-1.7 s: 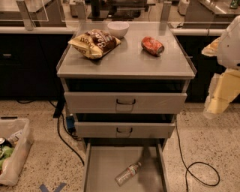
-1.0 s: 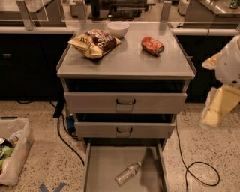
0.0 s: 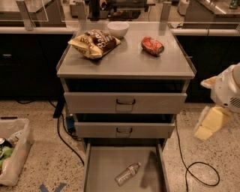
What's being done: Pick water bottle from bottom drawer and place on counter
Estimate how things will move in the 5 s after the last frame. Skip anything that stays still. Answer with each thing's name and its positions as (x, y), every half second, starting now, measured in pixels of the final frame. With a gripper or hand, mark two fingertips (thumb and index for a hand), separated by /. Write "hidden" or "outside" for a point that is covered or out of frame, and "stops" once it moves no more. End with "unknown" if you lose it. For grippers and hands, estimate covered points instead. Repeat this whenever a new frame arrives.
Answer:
robot gripper: (198, 139)/(201, 84) (178, 149)/(186, 98) (158, 159)/(171, 113) (141, 166)/(157, 123) (134, 168)/(147, 127) (131, 170)/(142, 131) (133, 172)/(142, 133) (132, 175)/(140, 137) (128, 180)/(135, 143) (126, 184)/(133, 149) (127, 187)/(135, 154)
human hand: (106, 4)/(103, 9) (109, 6)/(107, 11) (112, 9)/(111, 13) (116, 11)/(115, 15) stops

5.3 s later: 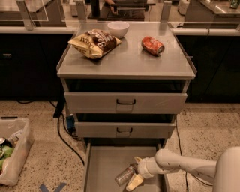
clear plastic water bottle: (127, 174) (127, 174) (127, 174) (127, 174) (127, 174) (127, 174) (127, 174) (130, 178) (136, 190) stops
robot gripper: (128, 189)/(135, 158) (126, 190)/(131, 159) (125, 190)/(129, 161) (125, 190)/(128, 161) (124, 188)/(127, 160) (123, 186)/(127, 158) (124, 187)/(127, 160) (124, 188)/(126, 161) (126, 190)/(124, 165) (125, 189)/(124, 168) (124, 188)/(122, 175)
human hand: (116, 11)/(116, 15) (116, 11)/(116, 15) (116, 10)/(115, 13) (113, 9)/(112, 13) (109, 7)/(107, 11) (107, 6)/(104, 10) outside outside outside outside outside

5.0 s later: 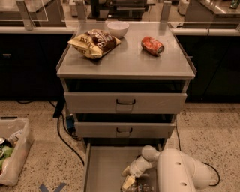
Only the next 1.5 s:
robot gripper: (124, 188)/(122, 175) (124, 189)/(123, 169) (126, 190)/(124, 168) (127, 190)/(124, 167)

